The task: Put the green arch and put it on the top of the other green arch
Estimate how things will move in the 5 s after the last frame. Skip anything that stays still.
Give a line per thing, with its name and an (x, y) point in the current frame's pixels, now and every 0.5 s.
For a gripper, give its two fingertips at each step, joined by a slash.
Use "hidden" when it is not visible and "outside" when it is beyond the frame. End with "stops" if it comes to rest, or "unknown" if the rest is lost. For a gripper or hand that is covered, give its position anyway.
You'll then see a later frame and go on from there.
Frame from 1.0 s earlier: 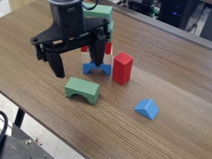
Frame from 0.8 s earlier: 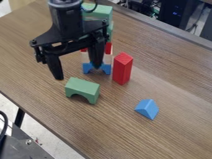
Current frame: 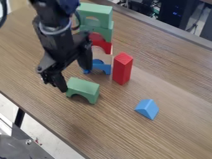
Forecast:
green arch block: (82, 90) (82, 90) (82, 90) (81, 92) (82, 86) (90, 58) (100, 27) hidden hidden hidden (97, 1)
black robot gripper: (64, 91)/(88, 70) (67, 99)/(86, 78) (70, 101)/(87, 81) (72, 101)/(87, 84) (76, 92)/(89, 77) (83, 63)/(96, 48) (92, 34)/(104, 16) outside outside outside outside

